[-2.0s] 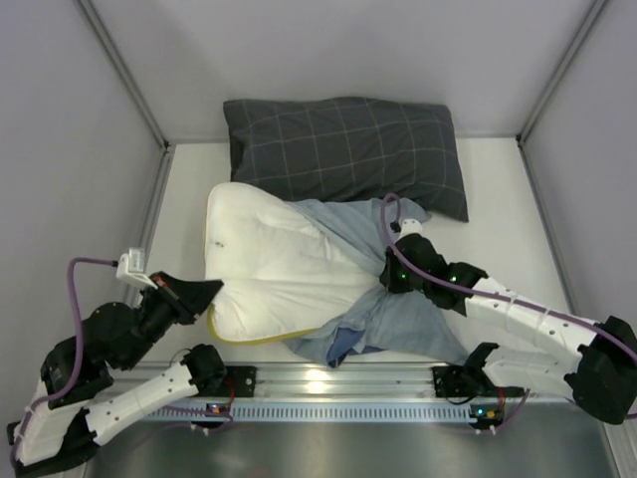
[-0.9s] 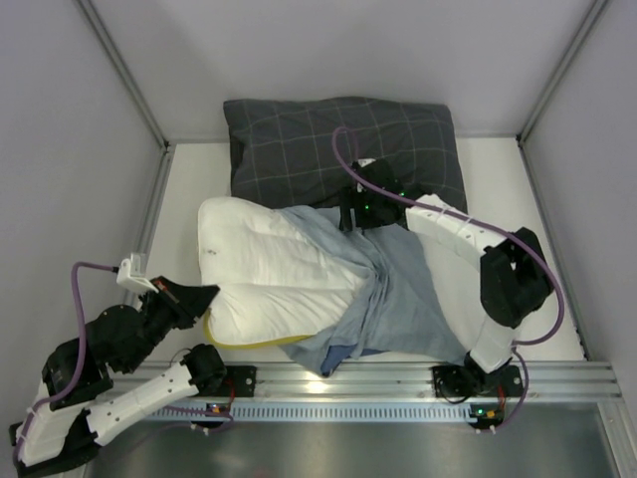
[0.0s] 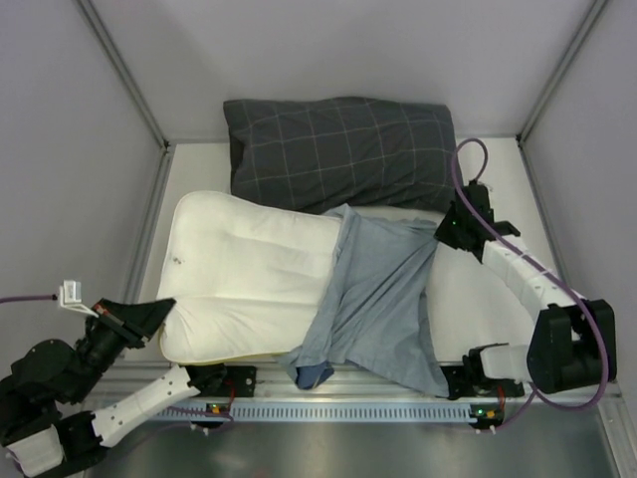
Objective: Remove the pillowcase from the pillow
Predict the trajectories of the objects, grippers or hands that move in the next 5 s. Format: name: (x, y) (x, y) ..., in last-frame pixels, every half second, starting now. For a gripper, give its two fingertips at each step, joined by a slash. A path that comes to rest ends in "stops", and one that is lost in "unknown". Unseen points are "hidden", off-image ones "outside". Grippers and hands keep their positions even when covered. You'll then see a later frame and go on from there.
white pillow with yellow edge: (274, 280) (294, 283) (289, 283) (289, 283) (291, 284) (294, 284) (282, 273) (220, 278) (242, 273) (248, 271) (230, 278)
light blue pillowcase: (374, 304) (378, 299) (378, 301) (378, 301) (376, 304) (376, 304) (370, 294) (311, 299) (323, 288) (326, 282) (330, 282)
robot's left gripper: (169, 299)/(169, 299) (207, 287)/(207, 287) (194, 292)/(194, 292) (196, 293)/(197, 293) (199, 293)/(199, 293) (207, 290)/(207, 290) (191, 279)/(191, 279) (127, 278)/(127, 278) (166, 275)/(166, 275) (186, 286)/(186, 286) (146, 295)/(146, 295)
robot's right gripper: (439, 235)/(439, 235) (350, 196)/(369, 194) (363, 253)/(391, 248) (371, 298)/(396, 288) (360, 330)/(374, 327) (368, 323)/(368, 322) (380, 303)/(380, 303) (394, 300)/(394, 300) (342, 327)/(363, 316) (326, 310)/(334, 308) (381, 284)/(381, 284)

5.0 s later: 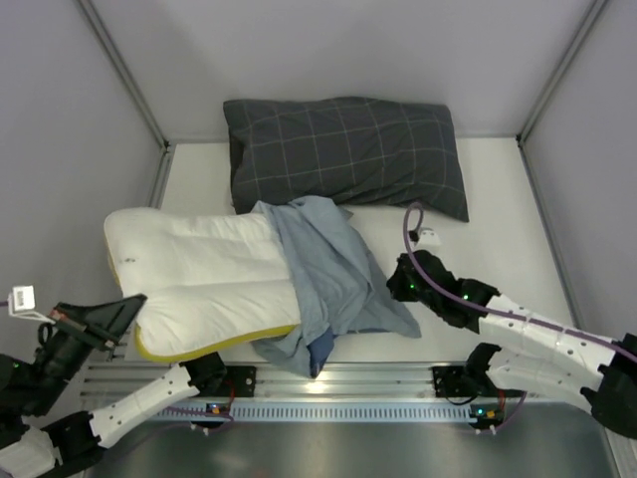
white pillow with yellow edge: (229, 279) (210, 293) (254, 281) (272, 273) (263, 276) (259, 278) (237, 287) (234, 307) (237, 313) (245, 315) (262, 308)
light blue pillowcase: (330, 282) (311, 299) (335, 282) (345, 269) (345, 267) (346, 265) (338, 261) (356, 266) (369, 265) (395, 257) (437, 235)
robot's left gripper: (140, 296)/(140, 296) (123, 304)/(123, 304) (200, 297)/(200, 297) (218, 298)/(218, 298) (214, 299)/(214, 299) (206, 306)/(206, 306) (158, 311)/(158, 311) (131, 314)/(131, 314) (124, 316)/(124, 316) (142, 310)/(142, 310) (159, 306)/(159, 306)
robot's right gripper: (388, 282)/(389, 282) (376, 292)/(400, 291) (345, 293)/(367, 290) (340, 339)/(359, 321) (323, 331)/(349, 317) (343, 313)/(344, 313) (377, 294)/(378, 294) (401, 289)/(401, 289) (424, 255)/(425, 255) (453, 240)/(453, 240) (506, 200)/(506, 200)

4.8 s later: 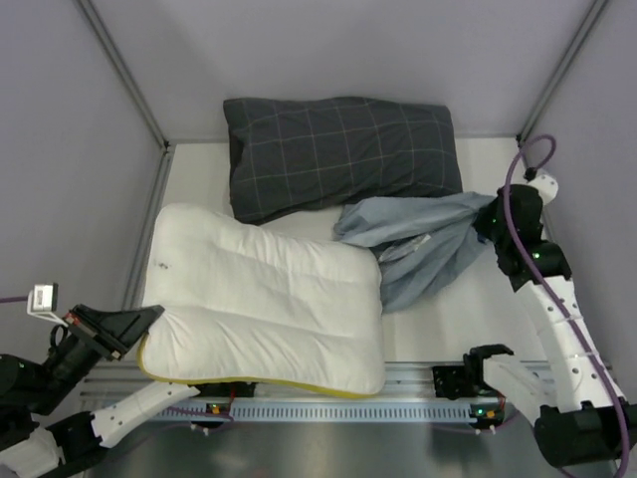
white pillow with yellow edge: (261, 305) (265, 315) (276, 308) (283, 305) (308, 301) (324, 300) (306, 293) (260, 279) (258, 280) (257, 280) (248, 277)
light blue pillowcase: (418, 242) (477, 221) (527, 227) (518, 236) stops
robot's left gripper: (159, 306)/(159, 306) (162, 306)/(162, 306) (175, 298)/(175, 298) (181, 296)/(181, 296) (192, 295)/(192, 295) (228, 294)/(228, 294) (174, 293)/(190, 275) (202, 296)/(221, 281) (253, 301)/(268, 292) (299, 308)/(299, 308) (291, 305)/(291, 305)
robot's right gripper: (483, 213)/(484, 214) (552, 175)/(553, 176) (586, 149)/(597, 161) (544, 141)/(578, 170) (367, 268)/(372, 267) (360, 270)/(380, 265) (345, 291)/(362, 285) (262, 277)/(273, 276) (278, 265)/(296, 261) (316, 233)/(333, 230) (315, 262)/(332, 260)

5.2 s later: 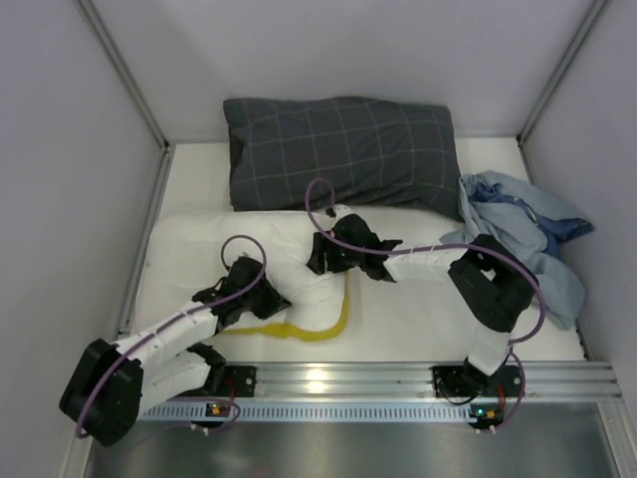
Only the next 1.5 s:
white pillow with yellow edge: (242, 274) (215, 273) (205, 273) (212, 277)
robot's left gripper: (288, 303)/(288, 303) (261, 290)/(261, 290) (243, 269)/(243, 269) (247, 275)/(255, 264)
robot's right gripper: (307, 269)/(325, 266) (277, 272)/(294, 267) (270, 285)/(288, 277) (309, 273)/(340, 257)

